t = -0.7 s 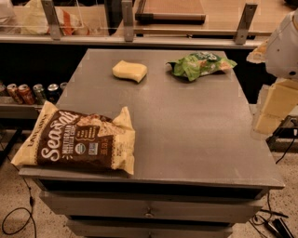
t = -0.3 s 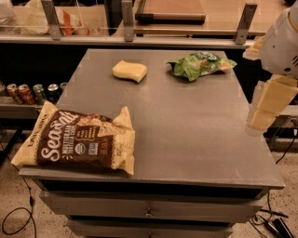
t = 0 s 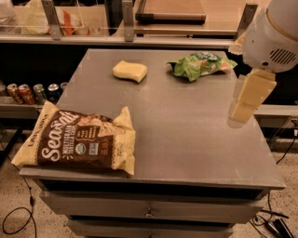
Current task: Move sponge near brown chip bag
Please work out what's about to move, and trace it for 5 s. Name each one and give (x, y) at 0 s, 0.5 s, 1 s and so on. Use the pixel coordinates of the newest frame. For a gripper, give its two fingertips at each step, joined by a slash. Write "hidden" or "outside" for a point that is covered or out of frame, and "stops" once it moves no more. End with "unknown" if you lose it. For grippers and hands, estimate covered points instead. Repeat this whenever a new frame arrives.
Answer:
robot gripper: (235, 125)/(230, 50) (203, 110)/(199, 42) (175, 99)/(174, 35) (157, 91)/(159, 31) (153, 90)/(157, 30) (135, 83)/(141, 27) (118, 77)/(131, 29) (109, 75)/(129, 34) (111, 79)/(135, 42) (116, 82)/(140, 51) (122, 82)/(139, 60)

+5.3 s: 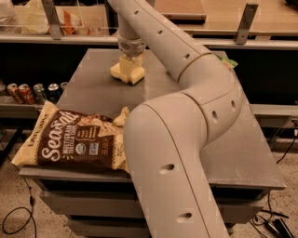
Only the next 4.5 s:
yellow sponge: (128, 73) (131, 70) (130, 64) (126, 55) (122, 46) (109, 51) (96, 61) (87, 71) (83, 79) (94, 93)
robot gripper: (125, 81)/(136, 66) (129, 78)/(136, 67) (129, 71)/(134, 62) (128, 64)/(131, 54) (126, 56)/(129, 46) (117, 61)/(116, 50) (108, 69)/(103, 59) (101, 77)/(93, 67) (98, 84)/(90, 74) (104, 93)/(78, 68)

